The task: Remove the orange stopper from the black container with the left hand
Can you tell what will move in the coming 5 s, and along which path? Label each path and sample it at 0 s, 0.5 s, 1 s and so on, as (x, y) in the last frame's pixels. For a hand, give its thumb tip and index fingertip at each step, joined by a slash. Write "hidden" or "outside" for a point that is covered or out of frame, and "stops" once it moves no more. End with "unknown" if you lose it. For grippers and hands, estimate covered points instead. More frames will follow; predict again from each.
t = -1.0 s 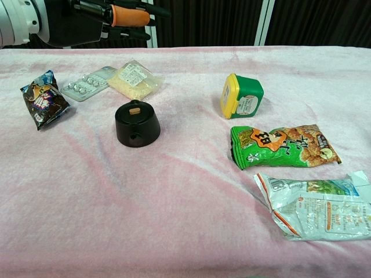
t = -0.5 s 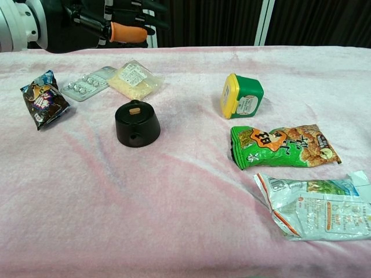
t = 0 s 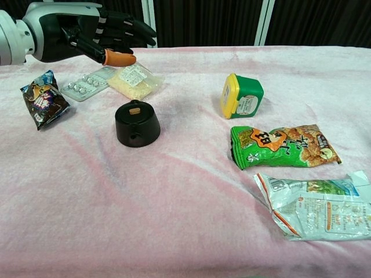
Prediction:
black teapot lid with orange knob: (134, 113) (134, 113) (134, 113) (134, 113) (134, 113) (134, 113) (134, 113) (135, 114) (136, 110) (135, 80) (70, 109)
left robot hand: (136, 60)/(156, 35) (128, 77)/(144, 55) (126, 94)/(134, 83) (136, 113)/(142, 103) (138, 115)/(143, 108) (136, 114)/(139, 107) (133, 113)/(136, 106) (134, 114)/(136, 108) (134, 107)/(137, 102) (133, 76)/(135, 71) (68, 105)/(72, 100)

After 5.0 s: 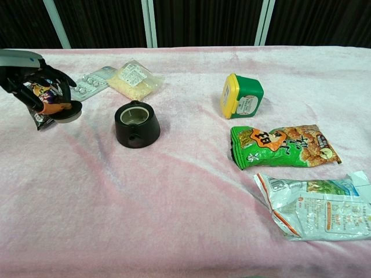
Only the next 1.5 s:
black teapot lid with orange knob: (66, 111) (66, 141) (70, 161) (71, 164)
left robot hand: (63, 108)/(67, 103) (63, 138)/(69, 132) (67, 157)/(76, 146) (67, 158)/(92, 126)

